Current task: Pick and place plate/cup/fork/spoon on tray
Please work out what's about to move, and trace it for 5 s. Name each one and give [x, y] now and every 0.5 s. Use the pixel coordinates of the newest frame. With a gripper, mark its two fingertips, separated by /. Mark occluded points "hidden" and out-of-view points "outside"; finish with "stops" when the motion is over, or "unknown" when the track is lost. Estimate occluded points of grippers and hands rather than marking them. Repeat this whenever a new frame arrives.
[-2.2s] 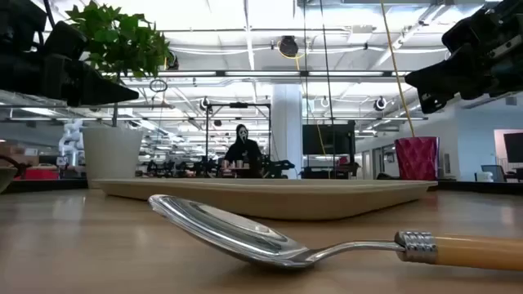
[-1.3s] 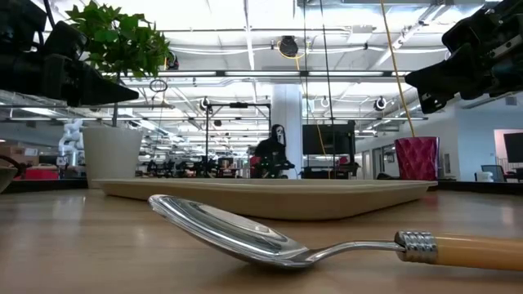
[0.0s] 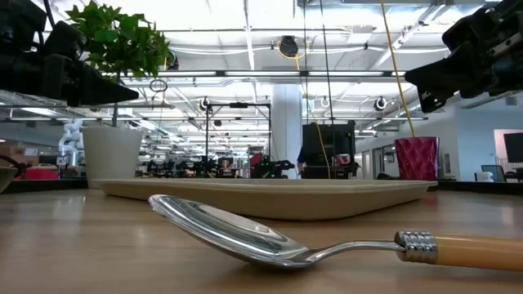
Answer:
beige rectangular tray: [266, 197] [266, 197] [266, 197] [266, 197] [266, 197] [266, 197] [266, 197] [265, 197] [277, 193] [293, 193] [276, 200]
robot's left gripper: [138, 95]/[138, 95] [138, 95]/[138, 95] [138, 95]/[138, 95] [138, 95]/[138, 95] [138, 95]/[138, 95] [138, 95]/[138, 95] [139, 87]/[139, 87] [140, 63]/[139, 61] [137, 96]/[136, 95] [137, 72]/[137, 71] [147, 43]/[147, 43]
robot's right gripper: [411, 85]/[410, 85] [407, 39]/[407, 40] [407, 31]/[407, 32] outside [288, 15]/[286, 25] [370, 139]/[356, 137] [434, 161]/[410, 155] [425, 188]/[404, 178] [422, 197]/[414, 192] [444, 199]/[440, 197] [456, 202]/[451, 200]

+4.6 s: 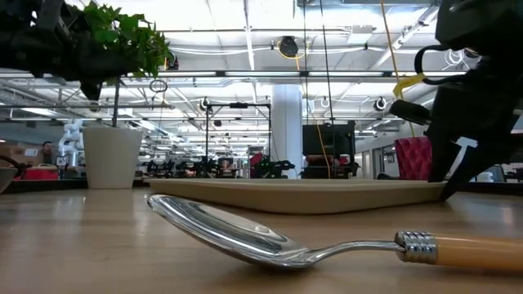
beige rectangular tray: [296, 194] [271, 202] [261, 182] [260, 173] [264, 177] [270, 197] [270, 197] [270, 197] [270, 197] [275, 197] [276, 196]
robot's left gripper: [137, 65]/[137, 65] [152, 41]/[152, 41] [163, 30]/[163, 30] [161, 28]/[161, 28] [155, 19]/[155, 19] [154, 17]/[154, 17] [148, 35]/[148, 35] [149, 45]/[149, 44] [151, 114]/[151, 114] [139, 169]/[138, 169] [115, 184]/[115, 184]
robot's right gripper: [446, 199]/[443, 198] [453, 200]/[449, 199] [421, 149]/[418, 148] [397, 148]/[394, 148] [397, 153]/[393, 152] [396, 153]/[380, 148] [355, 70]/[351, 63] [432, 99]/[420, 114] [430, 173]/[422, 172] [445, 197]/[434, 191] [441, 195]/[430, 187]

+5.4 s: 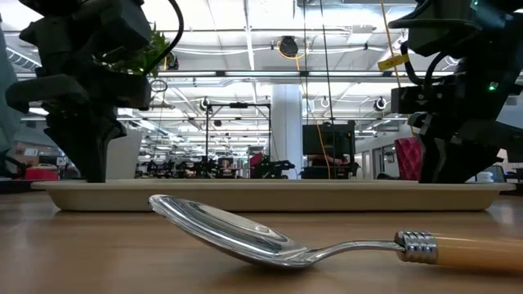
robot's left gripper: [98, 185]/[98, 185] [104, 185]/[104, 185] [102, 186]/[102, 186] [97, 186]/[95, 186] [98, 183]/[96, 182] [96, 181]/[94, 181] [96, 181]/[94, 180] [106, 170]/[104, 169] [147, 126]/[145, 125] [23, 101]/[18, 98] outside
robot's right gripper: [436, 195]/[426, 187] [441, 196]/[432, 189] [450, 197]/[440, 190] [450, 184]/[439, 179] [435, 168]/[427, 165] [437, 182]/[429, 177] [437, 182]/[429, 177] [429, 158]/[422, 156] [410, 135]/[405, 135] [390, 122]/[385, 120] [385, 125]/[380, 121]

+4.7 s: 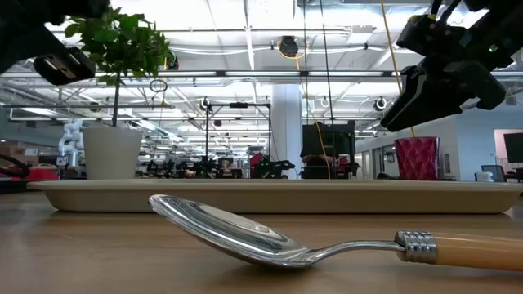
dark round plate: hidden hidden hidden hidden [15, 112] [103, 120] [173, 126] [190, 145] [192, 163] [201, 173] [208, 174]
robot's left gripper: outside outside outside outside outside [78, 138]/[78, 138] [138, 145]/[138, 144] [148, 147]/[148, 147] [163, 152]/[163, 152] [182, 159]/[183, 159] [181, 159]/[182, 158]
robot's right gripper: [387, 124]/[382, 121] [385, 125]/[380, 121] [385, 125]/[381, 122] [386, 126]/[381, 122] [386, 126]/[382, 123] [386, 125]/[381, 122] [379, 117]/[375, 115] [366, 101]/[363, 100] [366, 101]/[362, 99] [371, 108]/[368, 106] [370, 105]/[366, 104]

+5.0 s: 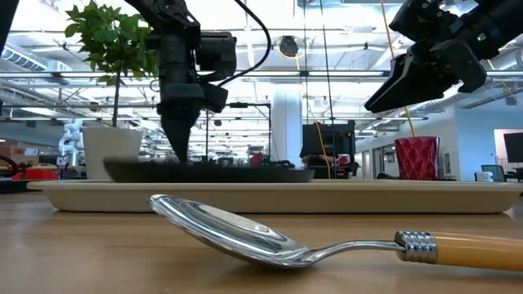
dark round plate: [208, 174] [205, 177] [205, 177] [205, 177] [205, 177] [205, 177] [205, 177] [213, 177] [223, 177] [231, 177] [232, 177]
robot's left gripper: [181, 159]/[182, 158] [153, 152]/[151, 151] [203, 147]/[201, 146] [260, 83]/[258, 82] [234, 29]/[231, 24] [204, 37]/[202, 32] [193, 46]/[190, 42] [184, 53]/[182, 49] [184, 54]/[182, 50] [184, 56]/[181, 53] [183, 59]/[181, 56]
robot's right gripper: [370, 105]/[366, 104] [397, 126]/[391, 125] [374, 33]/[361, 48] outside [334, 33]/[334, 42] [282, 87]/[287, 93] [272, 132]/[276, 133] [278, 152]/[283, 151] [304, 184]/[308, 181] [308, 159]/[312, 156] [309, 165]/[314, 163]

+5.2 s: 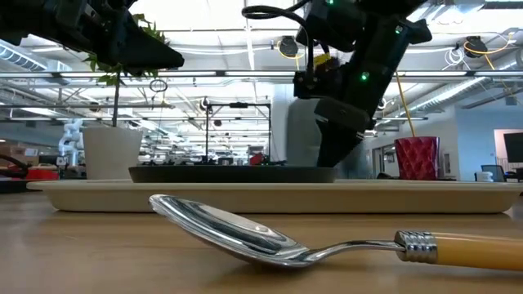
dark round plate: [233, 177] [249, 177] stops
magenta textured cup: [418, 162] [418, 162] [418, 162] [418, 162] [418, 162] [418, 162] [418, 162] [418, 162] [418, 160] [406, 149] [363, 128]
robot's right gripper: [318, 174]/[322, 171] [331, 171]/[335, 166] [334, 112]/[339, 109] [392, 107]/[399, 104] [401, 120]/[410, 117] [401, 137]/[408, 134] [399, 142]/[405, 139] [400, 142]/[404, 140] [409, 145]/[409, 145] [398, 127]/[398, 127] [363, 103]/[363, 103]

